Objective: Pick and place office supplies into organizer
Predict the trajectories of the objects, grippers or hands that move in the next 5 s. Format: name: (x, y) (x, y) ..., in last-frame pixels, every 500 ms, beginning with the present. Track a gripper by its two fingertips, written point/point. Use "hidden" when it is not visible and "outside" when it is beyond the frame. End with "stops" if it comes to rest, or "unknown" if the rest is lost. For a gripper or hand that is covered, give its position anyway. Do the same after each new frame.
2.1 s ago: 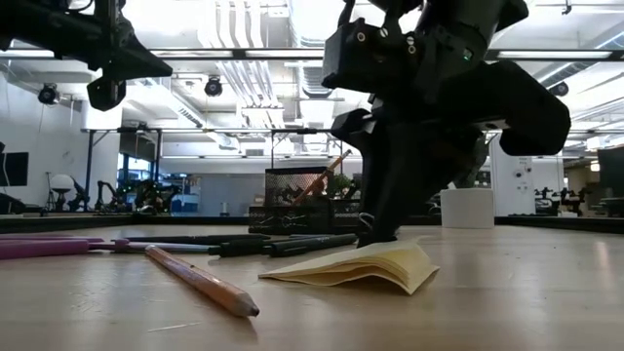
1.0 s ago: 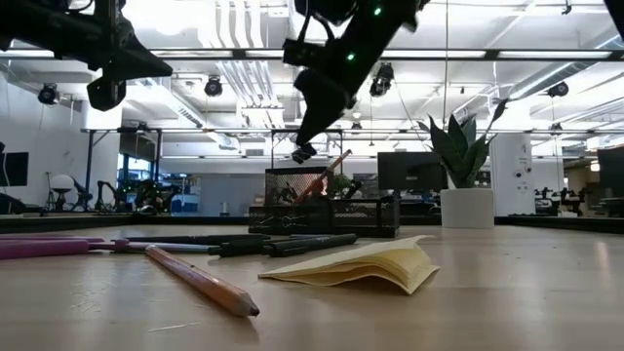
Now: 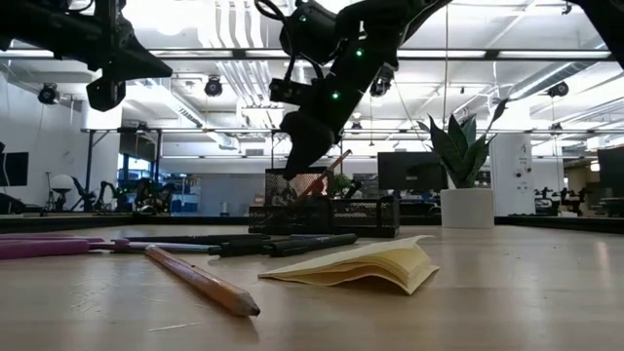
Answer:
small binder clip: (307, 237) (307, 237) (307, 237) (307, 237) (307, 237) (304, 237) (288, 236) (288, 236) (288, 236) (290, 236) (295, 236)
robot's right gripper: (286, 179)/(288, 177) (346, 188)/(328, 186) (310, 213)/(312, 214) (304, 222)/(305, 221) (314, 239)/(313, 235) (309, 249)/(309, 248) (284, 157)/(285, 156) (280, 182)/(290, 186) (254, 210)/(283, 221) (268, 223)/(293, 223) (289, 235)/(314, 232)

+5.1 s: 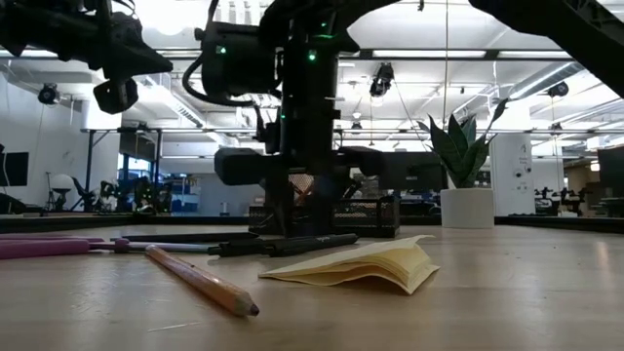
small binder clip: (295, 236) (302, 231) (299, 207) (293, 182) (293, 185) (293, 189) (293, 189) (293, 189) hidden hidden hidden
black pen: (188, 238) (188, 238) (188, 238) (188, 238) (188, 238) (188, 238) (188, 238) (188, 238) (190, 232) (192, 221) (192, 221)
robot's left gripper: (172, 73)/(172, 73) (172, 73)/(172, 73) (171, 72)/(171, 72) (171, 70)/(171, 70) (171, 71)/(171, 71) (171, 71)/(171, 71) (171, 71)/(171, 71) (169, 71)/(169, 71) (144, 69)/(144, 69) (109, 86)/(109, 86) (131, 152)/(131, 152)
robot's right gripper: (290, 236)/(314, 232) (300, 239)/(304, 239) (272, 149)/(273, 149) (292, 175)/(292, 175) (279, 172)/(292, 173) (235, 168)/(232, 168) (234, 203)/(236, 203) (247, 227)/(247, 226) (252, 245)/(252, 244) (259, 253)/(259, 253) (258, 254)/(258, 254)

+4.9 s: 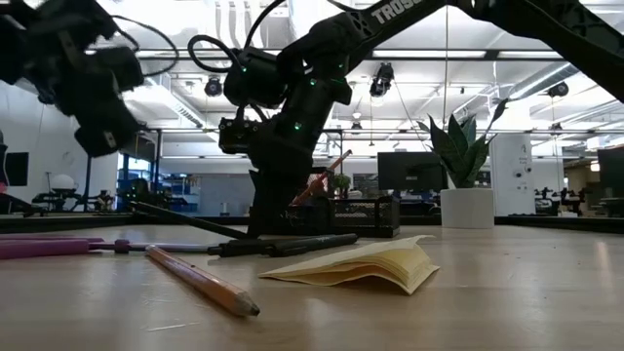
black pen: (192, 221) (192, 221) (192, 221) (194, 220) (201, 198) (219, 123) (266, 125) (289, 162) (292, 180) (293, 190) (293, 190)
robot's left gripper: (134, 141)/(134, 141) (146, 188)/(141, 179) (159, 205)/(151, 196) (162, 219)/(160, 216) (161, 203)/(160, 202) (197, 98)/(196, 98) (252, 106)/(250, 107) (266, 142)/(264, 142) (270, 121)/(260, 128) (197, 93)/(193, 85) (178, 92)/(178, 91)
robot's right gripper: (258, 254)/(258, 254) (258, 254)/(258, 254) (257, 254)/(257, 254) (258, 254)/(258, 254) (265, 193)/(265, 193) (331, 53)/(331, 53) (362, 36)/(362, 36) (369, 55)/(369, 55) (386, 62)/(386, 62) (374, 146)/(374, 146) (328, 204)/(328, 204)

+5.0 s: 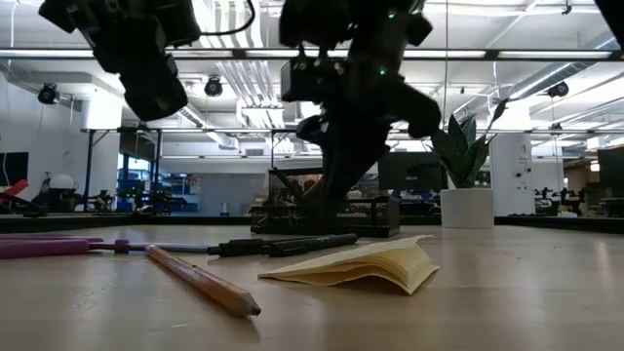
black pen: (312, 245) (312, 245) (313, 245) (314, 245) (312, 244) (311, 244) (313, 244) (318, 245) (324, 246) stops
robot's left gripper: (178, 92)/(178, 91) (189, 97)/(189, 97) (201, 116)/(201, 116) (207, 124)/(207, 124) (204, 131)/(204, 131) (198, 139)/(198, 139) stops
robot's right gripper: (328, 204)/(328, 204) (329, 227)/(329, 227) (328, 226)/(328, 226) (343, 240)/(343, 240) (328, 238)/(327, 238) (318, 234)/(315, 232) (316, 235)/(313, 233) (318, 237)/(317, 236) (323, 236)/(321, 236) (320, 229)/(318, 229) (313, 233)/(311, 233)

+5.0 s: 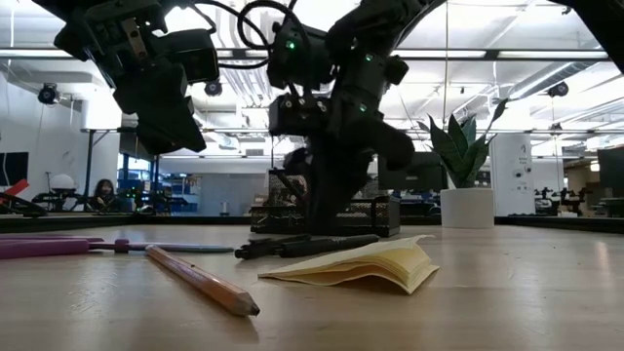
black pen: (276, 246) (276, 207) (245, 238) (242, 238) (242, 238) (245, 240) (245, 240) (245, 240) (252, 239) (245, 239) (234, 238)
robot's left gripper: (202, 141)/(202, 141) (202, 142)/(202, 142) (202, 142)/(202, 142) (199, 149)/(199, 149) (198, 150)/(198, 150) (193, 157)/(193, 157) (199, 152)/(199, 152) (200, 152)/(200, 152) (204, 148)/(204, 148) (209, 148)/(208, 147) (235, 200)/(236, 182)
robot's right gripper: (313, 233)/(311, 233) (314, 237)/(312, 236) (315, 239)/(313, 239) (317, 244)/(315, 243) (317, 239)/(315, 239) (316, 224)/(314, 224) (304, 222)/(302, 222) (308, 231)/(306, 231) (308, 241)/(306, 240) (301, 240)/(299, 240) (297, 240)/(295, 239)

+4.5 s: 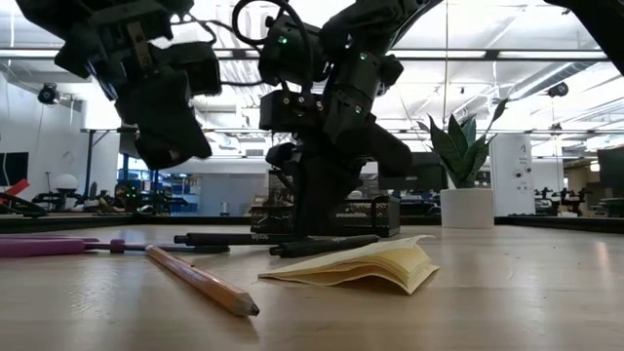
black pen: (245, 239) (234, 238) (224, 237) (217, 237) (224, 238) (194, 226) (165, 165) (201, 133) (259, 124) (288, 165) (297, 191)
purple-handled scissors: (98, 247) (93, 246) (87, 246) (83, 246) (88, 245) (70, 245) (60, 245) stops
robot's left gripper: (209, 148)/(208, 147) (235, 200)/(236, 182) (222, 215)/(222, 206) (201, 235)/(200, 231) (201, 259)/(201, 259) (190, 241)/(189, 241) (149, 159)/(149, 159) (192, 126)/(191, 127) (249, 114)/(248, 114) (272, 143)/(271, 144) (288, 145)/(278, 151)
robot's right gripper: (301, 240)/(299, 240) (297, 240)/(295, 239) (291, 238)/(290, 238) (276, 233)/(275, 233) (269, 230)/(268, 229) (268, 221)/(267, 221) (283, 138)/(284, 138) (336, 27)/(338, 27) outside outside (363, 3)/(365, 3)

